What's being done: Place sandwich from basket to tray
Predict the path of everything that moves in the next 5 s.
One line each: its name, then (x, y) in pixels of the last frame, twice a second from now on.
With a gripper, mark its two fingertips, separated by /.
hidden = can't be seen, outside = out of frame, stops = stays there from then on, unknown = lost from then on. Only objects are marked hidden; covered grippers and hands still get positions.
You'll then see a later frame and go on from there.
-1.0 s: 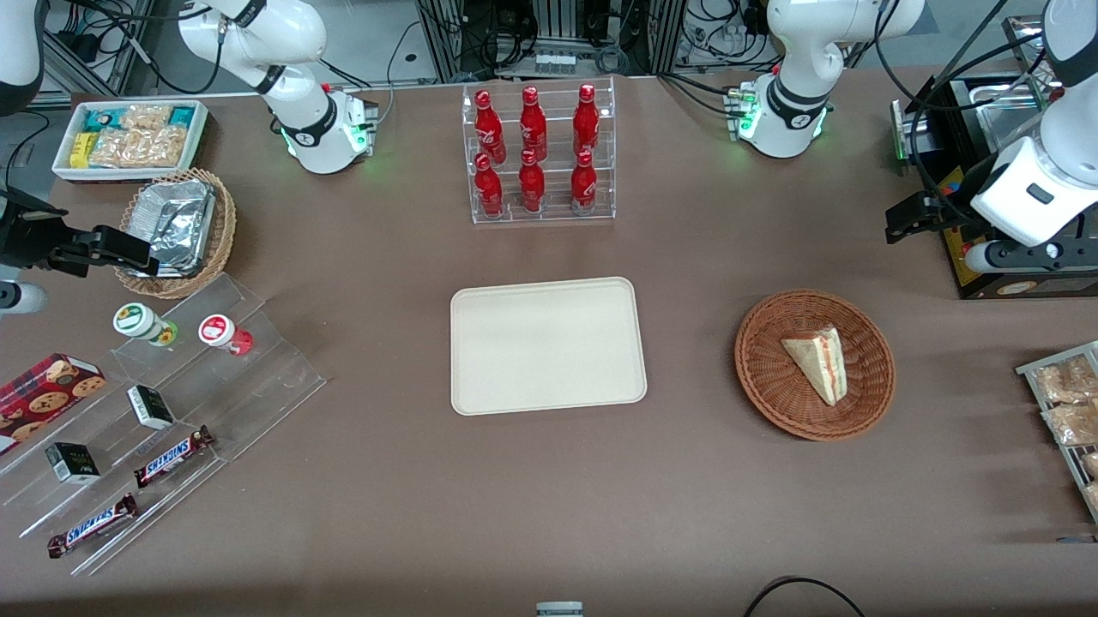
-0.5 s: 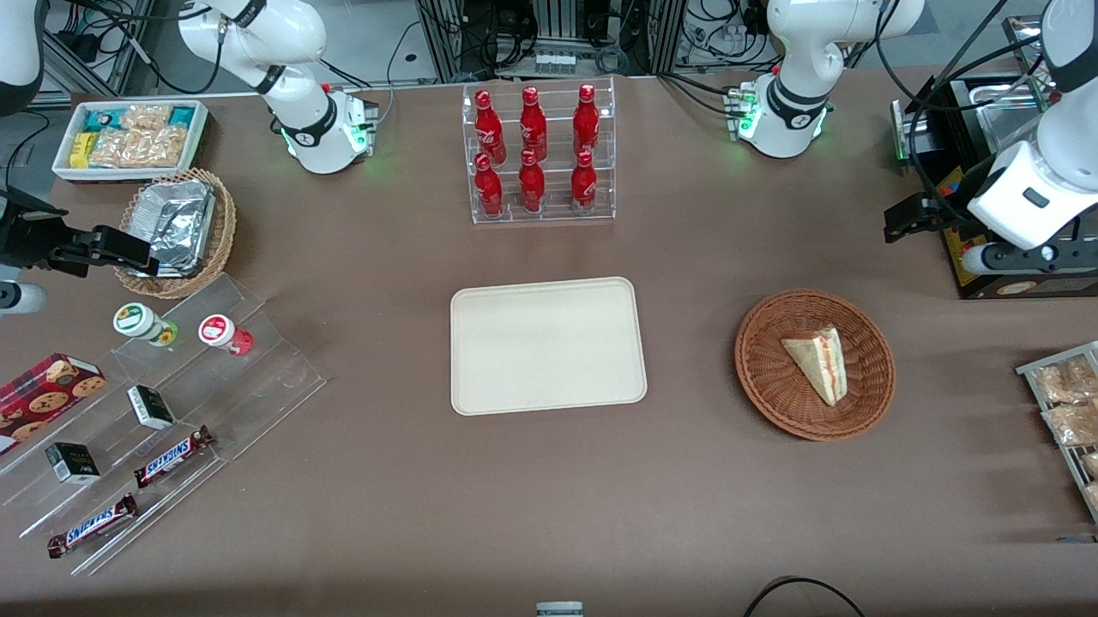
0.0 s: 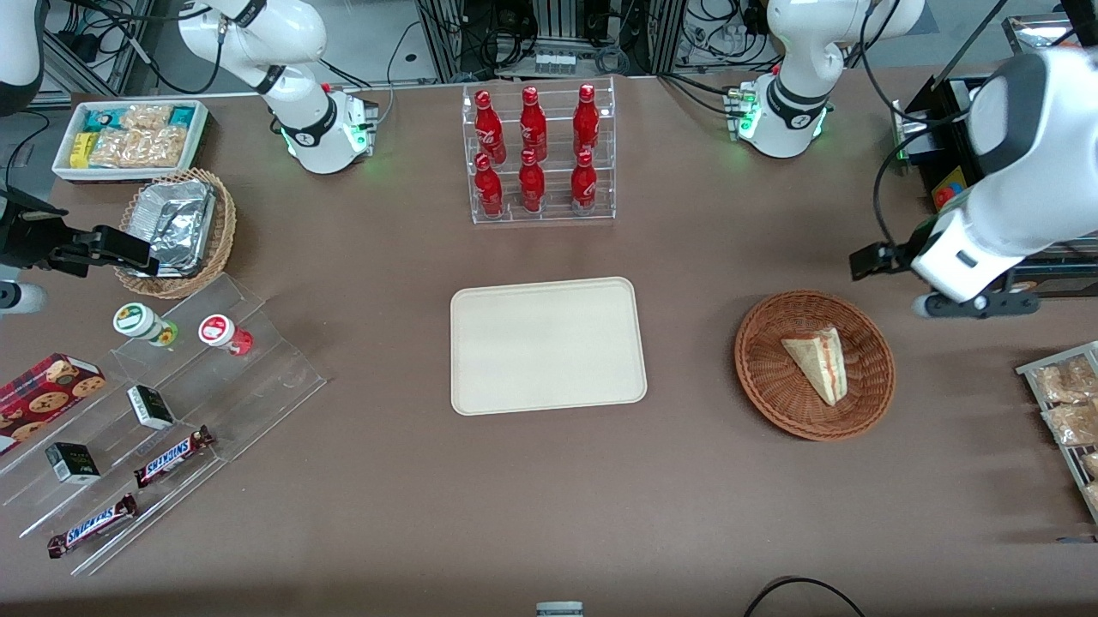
wedge sandwich: (820, 362) (820, 362) (820, 362) (820, 362) (822, 361) (824, 360) (813, 358) (753, 351) (662, 344) (582, 340) (554, 341)
gripper: (856, 275)/(916, 273) (824, 307)/(877, 303) (818, 335)/(862, 315) (812, 348)/(852, 325) (807, 354)/(846, 332) (816, 350)/(837, 337) (823, 342)/(835, 335) (753, 330)/(761, 328) (658, 317)/(666, 317) (578, 317)/(586, 316) (553, 324)/(561, 323)

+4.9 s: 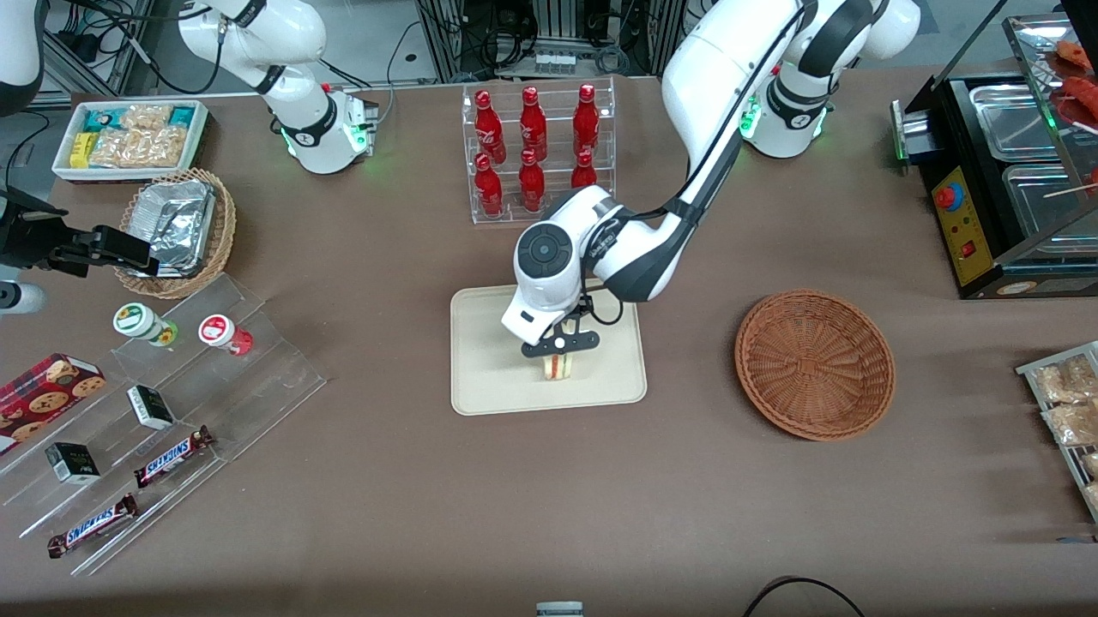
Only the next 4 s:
gripper: (554, 323)/(561, 322) (552, 326)/(559, 325) (540, 327)/(566, 322) (527, 334)/(574, 323) (570, 331)/(621, 316) (652, 339)/(706, 326) (730, 323)/(789, 316) (813, 261)/(877, 261) (871, 221)/(938, 220)

